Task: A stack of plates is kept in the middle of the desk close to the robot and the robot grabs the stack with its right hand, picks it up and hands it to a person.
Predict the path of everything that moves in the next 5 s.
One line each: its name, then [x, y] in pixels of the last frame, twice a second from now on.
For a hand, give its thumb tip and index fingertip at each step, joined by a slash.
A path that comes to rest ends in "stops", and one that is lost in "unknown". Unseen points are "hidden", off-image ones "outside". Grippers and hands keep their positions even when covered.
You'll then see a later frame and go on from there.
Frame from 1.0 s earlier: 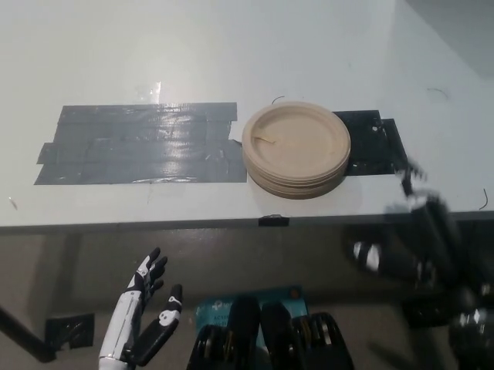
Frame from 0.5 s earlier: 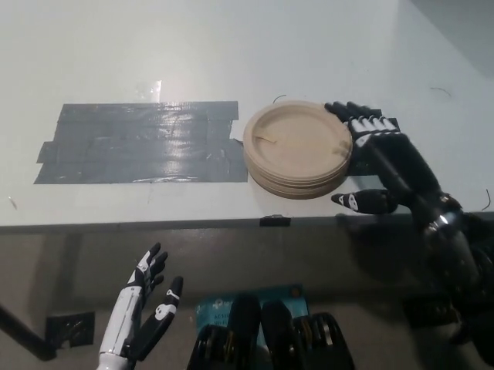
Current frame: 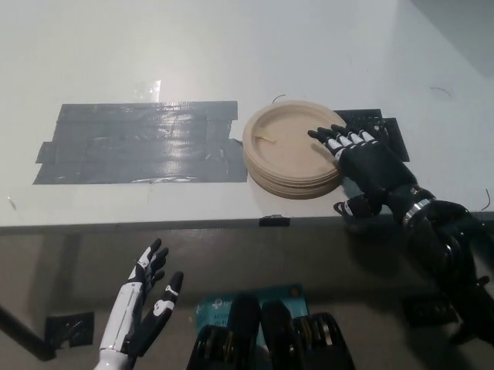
stack of beige plates: [296, 150] [296, 150] [290, 139] [291, 127] [292, 114] [283, 98] [272, 97] [266, 91] hidden hidden hidden
left robot hand: [179, 272]/[160, 239] [180, 271]/[160, 237] [182, 267]/[160, 233] stops
right robot hand: [335, 207]/[308, 133] [326, 197]/[294, 138] [311, 182]/[287, 140] [304, 168]/[289, 129] [298, 156]/[288, 116] [284, 144]/[279, 100] [273, 142]/[267, 99] [267, 138]/[261, 86] [272, 148]/[268, 68] [329, 210]/[360, 98] [335, 296]/[387, 224]
human hand: outside outside outside outside outside outside [284, 59]/[259, 60] [273, 56]/[249, 59] outside outside outside

